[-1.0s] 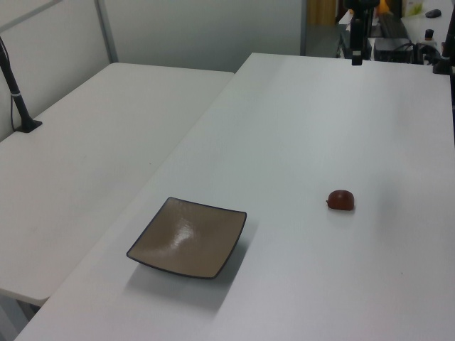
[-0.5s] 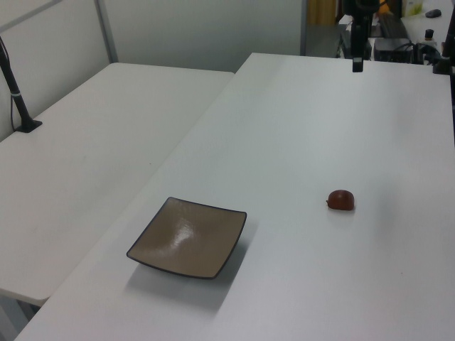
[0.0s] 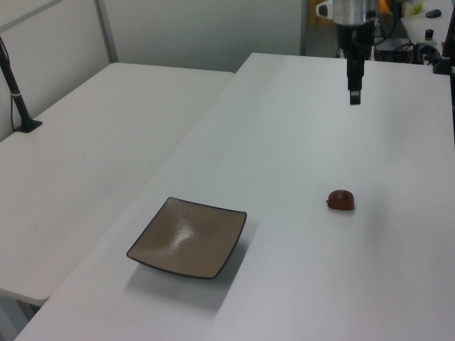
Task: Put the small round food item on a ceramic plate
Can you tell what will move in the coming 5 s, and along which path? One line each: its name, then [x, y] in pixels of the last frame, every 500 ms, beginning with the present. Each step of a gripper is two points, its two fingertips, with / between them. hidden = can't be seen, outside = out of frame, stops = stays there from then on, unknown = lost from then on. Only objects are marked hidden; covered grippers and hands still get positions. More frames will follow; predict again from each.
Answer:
small round brown chestnut: [341, 200] [341, 200] [341, 200] [341, 200] [341, 200] [340, 200] [338, 198] [322, 182] [296, 152] [267, 157] [231, 188]
gripper: [358, 87]/[356, 104] [356, 130]/[353, 150] [351, 160]/[347, 180] [347, 179]/[344, 199] [347, 186]/[345, 206] [346, 196]/[347, 205] [344, 198]/[344, 202] [327, 186]/[327, 188] [303, 147]/[302, 149] [274, 154]/[274, 156] [237, 186]/[236, 189]

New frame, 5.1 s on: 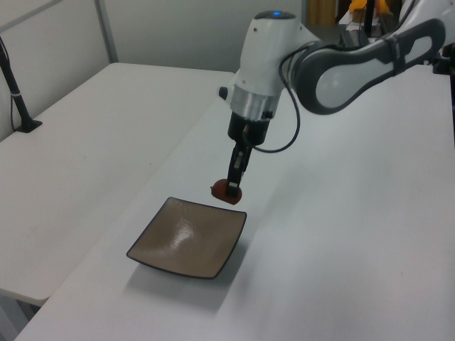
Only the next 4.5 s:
small round brown chestnut: [227, 192] [201, 213] [194, 239] [189, 237] stops
gripper: [233, 190]/[232, 192] [206, 213]/[205, 216] [200, 237]/[198, 241] [204, 225]/[194, 241] [202, 171]/[188, 187] [287, 87]/[270, 98] [353, 63]/[341, 75] [354, 62]/[348, 74] [353, 63]/[346, 75] [352, 55]/[344, 66]

